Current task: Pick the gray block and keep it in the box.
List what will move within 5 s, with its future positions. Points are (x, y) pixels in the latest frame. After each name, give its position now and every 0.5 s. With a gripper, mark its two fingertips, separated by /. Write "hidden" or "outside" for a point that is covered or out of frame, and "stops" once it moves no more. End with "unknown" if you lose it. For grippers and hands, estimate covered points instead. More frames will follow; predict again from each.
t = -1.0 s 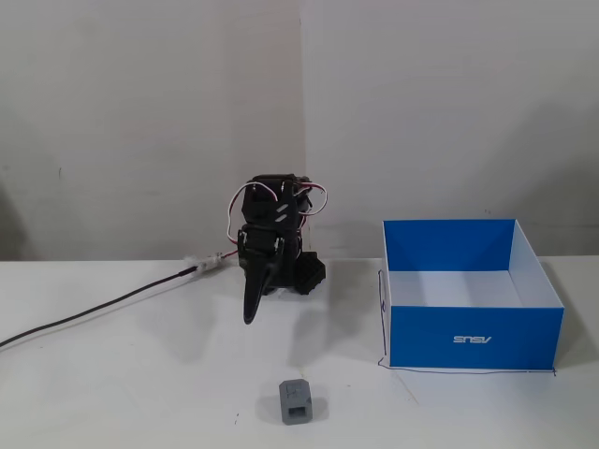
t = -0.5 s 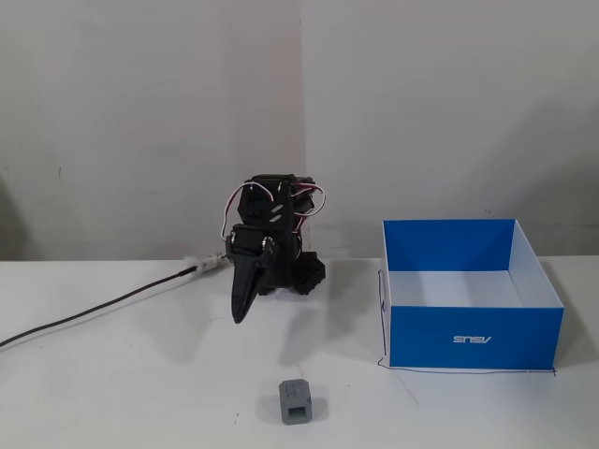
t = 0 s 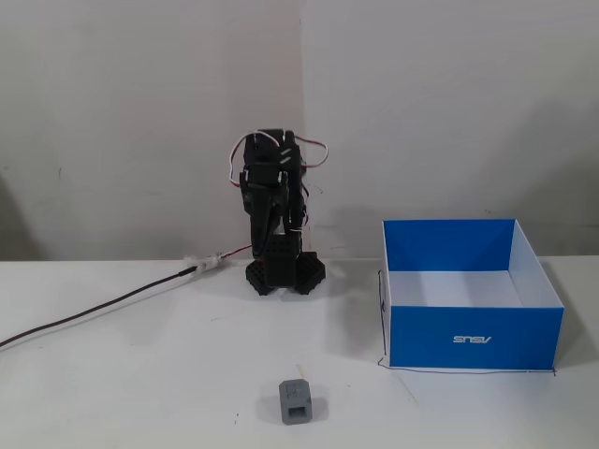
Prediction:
gray block: (296, 401) (296, 401) (296, 401) (296, 394) (295, 358) (295, 322) (341, 267) (418, 200) (457, 294) (462, 321) (462, 321)
gripper: (260, 260)/(259, 260) (256, 290)/(256, 290) (277, 326)/(286, 331) (279, 362)/(292, 381) (291, 397)/(307, 423) (283, 373)/(289, 382) (350, 270)/(361, 267) (427, 197)/(438, 183) (438, 207)/(458, 178) (323, 216)/(323, 216) (245, 282)/(245, 281)

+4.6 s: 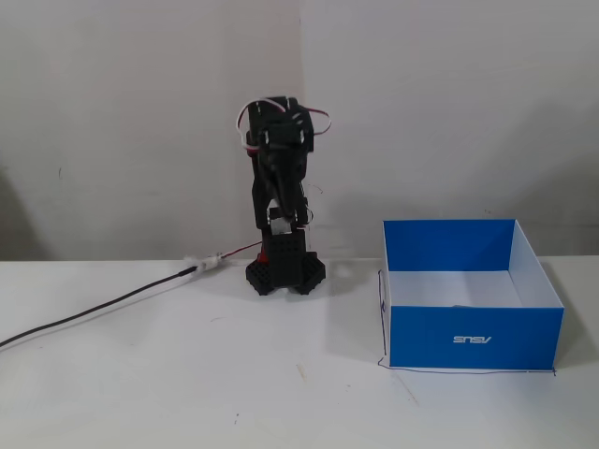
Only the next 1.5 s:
gripper: (295, 220)/(295, 219) (257, 286)/(257, 286) (277, 319)/(277, 319) (274, 321)/(274, 320)

